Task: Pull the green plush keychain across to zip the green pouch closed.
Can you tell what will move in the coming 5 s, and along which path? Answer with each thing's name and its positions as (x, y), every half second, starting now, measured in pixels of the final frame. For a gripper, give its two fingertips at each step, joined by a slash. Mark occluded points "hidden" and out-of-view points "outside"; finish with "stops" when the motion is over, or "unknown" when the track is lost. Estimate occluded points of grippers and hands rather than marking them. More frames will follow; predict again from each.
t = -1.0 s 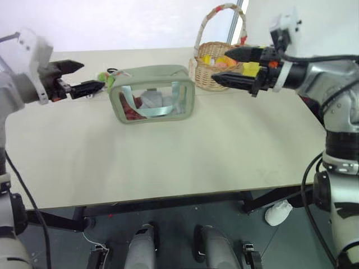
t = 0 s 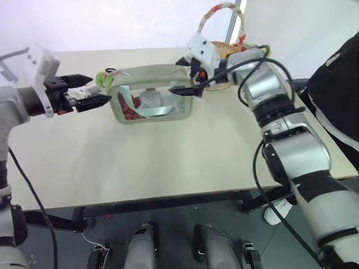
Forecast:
green pouch with clear window: (151, 94) (149, 96) (141, 100) (144, 113) (146, 115) (149, 116) stops
green plush keychain: (104, 81) (101, 83) (92, 77) (93, 98) (98, 100) (103, 103) (101, 102) (100, 102) (102, 103) (100, 99) (99, 83)
left gripper: (93, 79)/(112, 98) (100, 83)/(119, 101) (99, 82)/(118, 100) (98, 81)/(118, 100) (97, 80)/(116, 98) (95, 80)/(114, 97) (83, 83)/(103, 98) (82, 94)/(101, 106) (89, 96)/(105, 109) (96, 99)/(100, 103) (97, 80)/(98, 83)
right gripper: (175, 63)/(168, 90) (175, 80)/(171, 90) (172, 88)/(169, 95) (176, 97)/(174, 108) (179, 98)/(178, 114) (182, 99)/(181, 120) (186, 101)/(184, 116) (184, 109)/(181, 117) stops

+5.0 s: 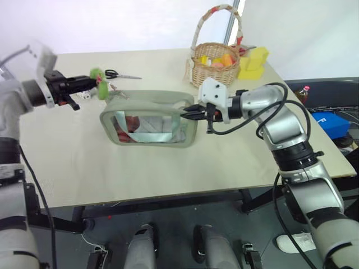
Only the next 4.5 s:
green pouch with clear window: (149, 118) (148, 118) (148, 118) (148, 118) (148, 118) (150, 118) (151, 117) (151, 116) (153, 116) (156, 118)
green plush keychain: (99, 83) (128, 92) (135, 92) (135, 92) (135, 91) (136, 90) (137, 90) (164, 78) (205, 82) (208, 116)
left gripper: (97, 80)/(98, 83) (123, 87)/(125, 91) (89, 62)/(108, 83) (99, 95)/(111, 105) (107, 109)/(112, 113) (107, 109)/(113, 113) (108, 109)/(114, 113) (109, 109)/(115, 113) (111, 110)/(117, 114) (114, 111)/(119, 115)
right gripper: (183, 109)/(180, 115) (181, 106)/(178, 113) (181, 106)/(178, 113) (180, 106)/(178, 112) (180, 104)/(177, 114) (150, 63)/(145, 97) (140, 80)/(134, 104) (165, 79)/(161, 86) (203, 83)/(200, 88) (206, 115)/(204, 120)

